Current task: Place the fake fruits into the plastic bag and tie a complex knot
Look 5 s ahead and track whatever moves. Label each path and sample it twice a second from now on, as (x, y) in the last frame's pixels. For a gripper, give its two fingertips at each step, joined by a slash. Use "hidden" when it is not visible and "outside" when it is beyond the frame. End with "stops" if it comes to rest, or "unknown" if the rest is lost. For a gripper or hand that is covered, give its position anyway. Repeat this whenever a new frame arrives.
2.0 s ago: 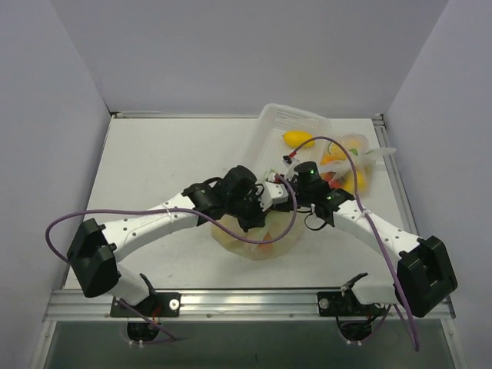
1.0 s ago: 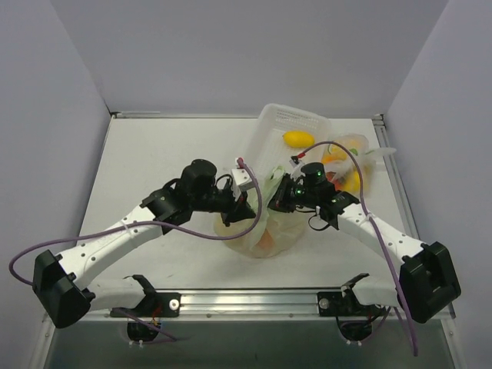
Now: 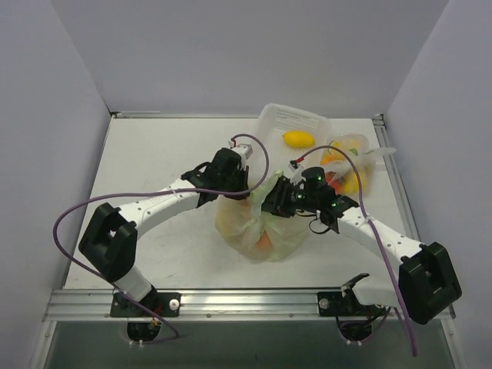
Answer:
pale green plastic bag of fake fruits: (262, 222) (266, 224) (267, 224) (265, 223) (263, 222) (261, 218) (260, 217) (259, 217) (255, 215) (261, 221) (262, 221)
robot's left gripper: (249, 194)/(249, 194) (258, 198)/(258, 198) (262, 200)/(262, 200) (257, 201)/(257, 201) (266, 222)/(266, 222) (259, 224)/(259, 224) (258, 221)/(258, 221) (259, 223)/(259, 223) (246, 222)/(246, 222) (247, 207)/(247, 207) (254, 213)/(254, 213)
robot's right gripper: (256, 207)/(261, 210) (261, 218)/(272, 214) (259, 220)/(270, 206) (261, 200)/(262, 199) (256, 202)/(257, 202) (263, 205)/(275, 201) (263, 223)/(275, 205) (257, 208)/(258, 207) (255, 205)/(256, 205) (254, 216)/(255, 217) (252, 214)/(253, 214)

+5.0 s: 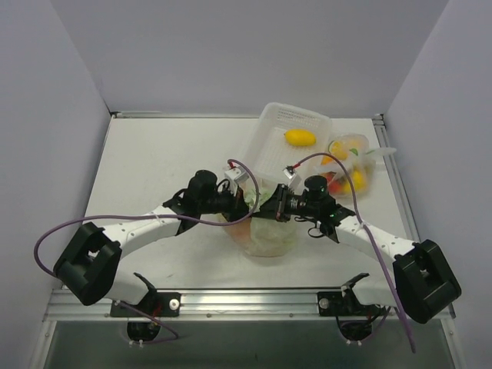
pale green plastic bag of fake fruits: (261, 221) (264, 221) (262, 221) (259, 222) (252, 227) stops
robot's left gripper: (254, 213)/(254, 213) (252, 208)/(252, 208) (254, 214)/(254, 214) (261, 199)/(261, 199) (250, 208)/(250, 208) (242, 211)/(242, 211) (240, 222)/(240, 222) (252, 203)/(252, 203) (249, 201)/(249, 201) (248, 202)/(248, 202) (252, 200)/(252, 200)
robot's right gripper: (252, 214)/(253, 214) (278, 200)/(284, 199) (272, 218)/(274, 218) (244, 217)/(249, 216) (268, 217)/(272, 215) (270, 215)/(274, 214) (261, 199)/(263, 198) (251, 227)/(258, 223) (260, 226)/(265, 221) (257, 206)/(272, 184) (255, 196)/(257, 191)

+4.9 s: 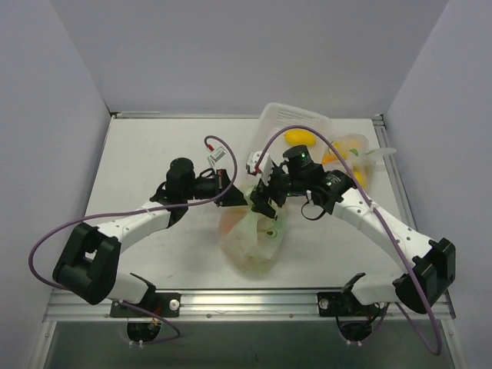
pale green plastic bag of fake fruits: (253, 230) (253, 230) (254, 230) (256, 228) (257, 228) (256, 233) (255, 233) (254, 235) (252, 237) (247, 240) (243, 242)
robot's left gripper: (252, 201)/(252, 201) (248, 200)/(248, 200) (257, 211)/(257, 211) (260, 212)/(260, 212) (262, 212)/(262, 212) (266, 210)/(266, 210) (251, 216)/(251, 216) (262, 217)/(262, 217) (257, 199)/(257, 199) (259, 207)/(259, 207) (257, 219)/(257, 219)
robot's right gripper: (253, 208)/(260, 185) (256, 189)/(257, 187) (258, 193)/(259, 192) (268, 193)/(282, 187) (274, 193)/(278, 192) (263, 219)/(270, 216) (266, 222)/(267, 221) (254, 228)/(261, 224) (238, 205)/(245, 203) (235, 210)/(241, 209) (233, 215)/(239, 209)

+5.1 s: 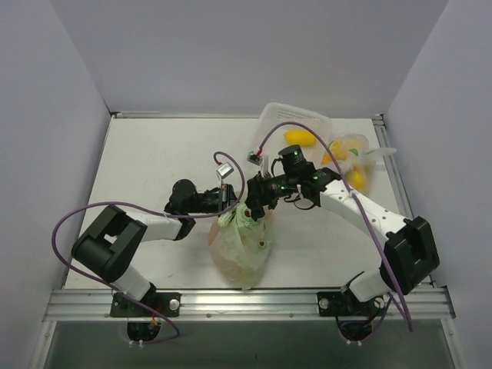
pale green plastic bag of fake fruits: (241, 243) (243, 239) (244, 235) (243, 233) (241, 236) (243, 237) stops
robot's left gripper: (257, 218)/(257, 218) (258, 216)/(258, 216) (263, 221)/(263, 221) (261, 196)/(261, 196) (262, 210)/(262, 210) (264, 212)/(264, 212) (266, 213)/(266, 213) stops
robot's right gripper: (239, 217)/(247, 208) (267, 208)/(271, 205) (248, 217)/(256, 213) (231, 188)/(238, 187) (238, 212)/(251, 206) (264, 204)/(274, 199) (268, 208)/(273, 207) (264, 208)/(268, 207) (268, 212)/(271, 211) (267, 215)/(271, 213) (265, 216)/(269, 214)

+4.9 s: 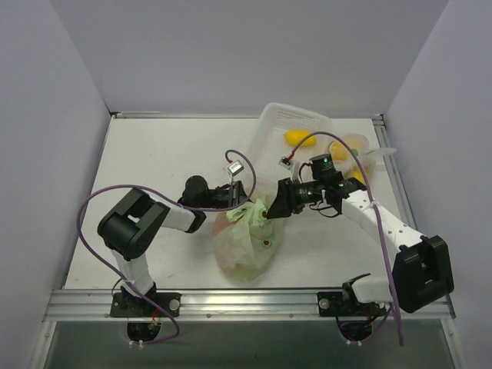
pale green plastic bag of fake fruits: (247, 236) (248, 236) (250, 235) (255, 235) (257, 236) (260, 238) (263, 241) (252, 228) (247, 226) (249, 231) (250, 234)
robot's left gripper: (265, 216)/(265, 215) (264, 216)/(264, 215) (268, 215)/(267, 214) (234, 194)/(237, 197) (235, 209)/(237, 223) (242, 222)/(249, 237) (234, 215)/(234, 215) (210, 203)/(210, 203) (196, 204)/(196, 204) (201, 215)/(203, 218) (201, 212)/(206, 221)
robot's right gripper: (265, 216)/(269, 214) (262, 216)/(265, 215) (260, 208)/(261, 208) (268, 214)/(269, 213) (270, 215)/(271, 214) (271, 214)/(272, 213) (275, 212)/(275, 211) (283, 204)/(284, 203) (290, 209)/(290, 208) (286, 226)/(288, 224) (288, 224)/(289, 223)

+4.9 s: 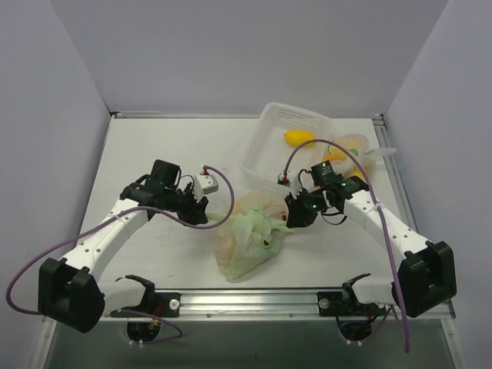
pale green plastic bag of fake fruits: (250, 234) (251, 234) (251, 233) (252, 232) (253, 228) (252, 226) (251, 224) (251, 225) (255, 226) (265, 233) (276, 240)
robot's left gripper: (205, 216)/(208, 221) (193, 208)/(199, 217) (199, 205)/(203, 212) (206, 202)/(207, 204) (208, 202)/(208, 202) (202, 211)/(202, 211) (192, 208)/(192, 208) (190, 210)/(190, 210) (197, 192)/(197, 192) (230, 215)/(230, 215) (266, 212)/(266, 212)
robot's right gripper: (288, 225)/(289, 224) (288, 222)/(290, 220) (288, 222)/(290, 221) (289, 222)/(290, 221) (292, 215)/(293, 214) (294, 214)/(295, 213) (295, 214)/(296, 212) (300, 218)/(301, 216) (300, 206)/(301, 204) (272, 219)/(273, 217) (292, 217)/(293, 216)

